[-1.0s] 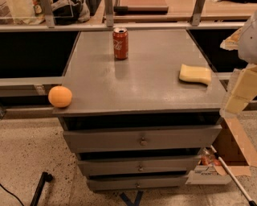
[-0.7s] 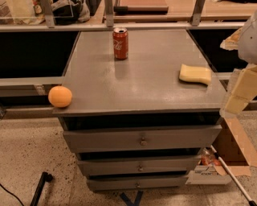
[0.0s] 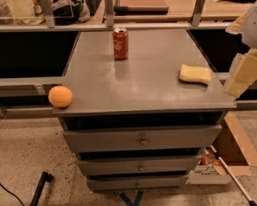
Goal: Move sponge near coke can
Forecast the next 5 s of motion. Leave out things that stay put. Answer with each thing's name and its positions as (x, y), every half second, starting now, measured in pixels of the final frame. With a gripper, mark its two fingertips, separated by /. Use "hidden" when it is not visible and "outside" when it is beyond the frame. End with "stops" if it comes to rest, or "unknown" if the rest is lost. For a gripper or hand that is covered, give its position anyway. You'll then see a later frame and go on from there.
yellow sponge: (195, 75) (195, 75) (195, 75) (195, 75) (195, 75) (195, 75) (194, 76) (193, 72) (192, 68) (184, 54) (167, 48)
robot gripper: (228, 97)/(228, 30) (226, 86)/(226, 26) (222, 82)/(222, 30) (213, 86)/(213, 41) (204, 89)/(204, 48) (201, 88)/(200, 58) (199, 85)/(198, 66) (198, 80)/(198, 66) (197, 76)/(196, 62) (189, 64)/(189, 48) (172, 58)/(172, 43)

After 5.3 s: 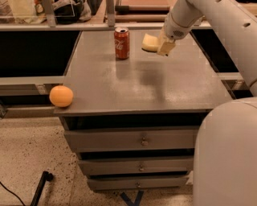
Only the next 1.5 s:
yellow sponge: (156, 45) (143, 47) (137, 48) (138, 49)
robot gripper: (161, 54)/(161, 39) (148, 55)/(147, 41) (142, 56)/(141, 42) (142, 58)/(142, 43)

